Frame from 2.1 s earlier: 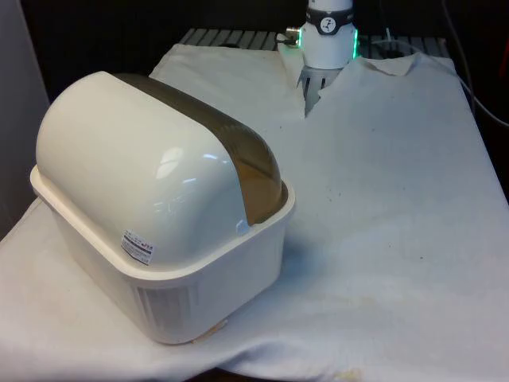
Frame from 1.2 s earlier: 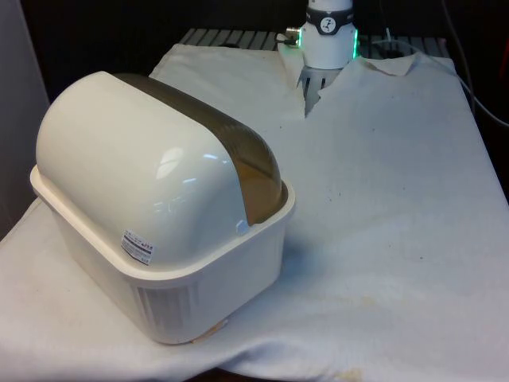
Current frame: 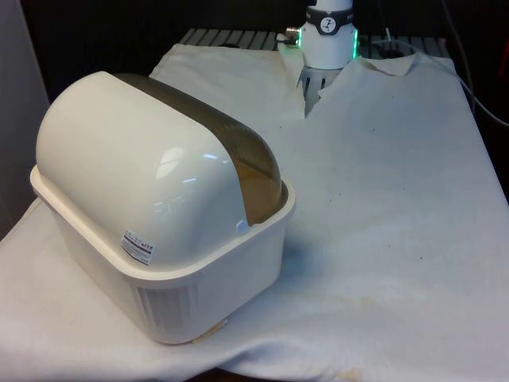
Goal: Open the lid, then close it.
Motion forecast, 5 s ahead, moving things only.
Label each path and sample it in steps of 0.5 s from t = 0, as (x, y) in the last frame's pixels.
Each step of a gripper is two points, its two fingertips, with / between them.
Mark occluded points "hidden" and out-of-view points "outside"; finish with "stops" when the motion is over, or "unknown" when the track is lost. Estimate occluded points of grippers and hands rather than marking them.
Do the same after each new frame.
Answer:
black robot gripper: (309, 5)/(314, 5) (313, 21)/(318, 21) (317, 37)/(322, 37) (322, 56)/(329, 56) (326, 75)/(332, 75) (320, 101)/(327, 100) (309, 119)/(317, 119) (297, 127)/(304, 127) (286, 133)/(293, 133) (276, 139)/(283, 139) (264, 143)/(272, 144)

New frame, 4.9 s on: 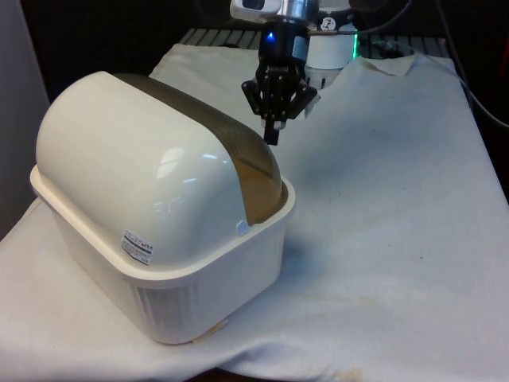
translucent brown lid: (205, 132) (205, 132) (205, 132) (205, 132) (205, 132) (201, 131) (194, 130) (188, 129) (180, 129) (172, 130) (168, 130)
black robot gripper: (267, 143)/(274, 144) (254, 144)/(260, 145) (245, 144)/(251, 145) (240, 143)/(246, 145) (234, 142)/(241, 144) (224, 134)/(231, 137) (211, 122)/(218, 124) (197, 109)/(204, 111) (181, 92)/(188, 94) (165, 75)/(173, 78) (156, 67)/(163, 70)

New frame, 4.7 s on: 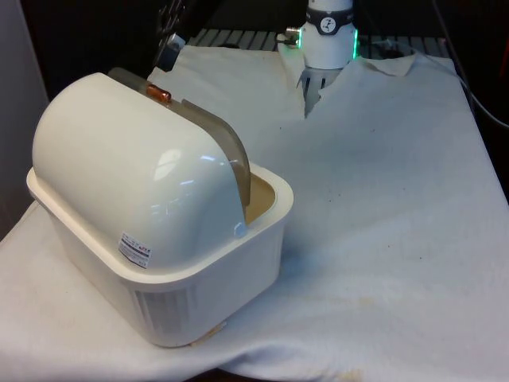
translucent brown lid: (169, 130) (167, 131) (164, 132) (164, 132) (164, 132) (164, 132) (164, 132) (164, 132) (167, 131) (174, 128) (180, 127)
black robot gripper: (159, 68)/(166, 71) (153, 66)/(161, 69) (148, 64)/(156, 67) (157, 71)/(165, 73) (142, 70)/(151, 72) (134, 73)/(143, 75) (133, 80)/(142, 82) (134, 87)/(144, 89) (143, 92)/(152, 94) (166, 96)/(175, 97) (202, 102)/(210, 101)

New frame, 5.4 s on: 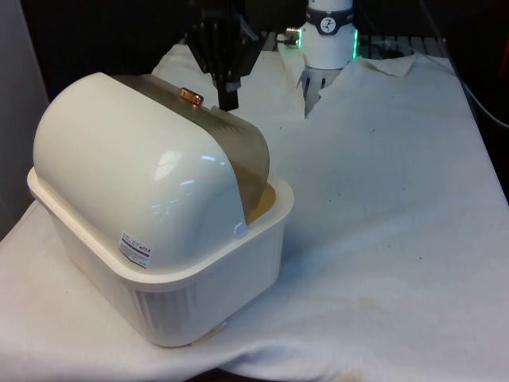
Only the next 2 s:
translucent brown lid: (188, 127) (199, 130) (205, 133) stops
black robot gripper: (225, 110)/(233, 108) (252, 127)/(260, 126) (277, 140)/(284, 138) (294, 118)/(301, 116) (298, 102)/(305, 100)

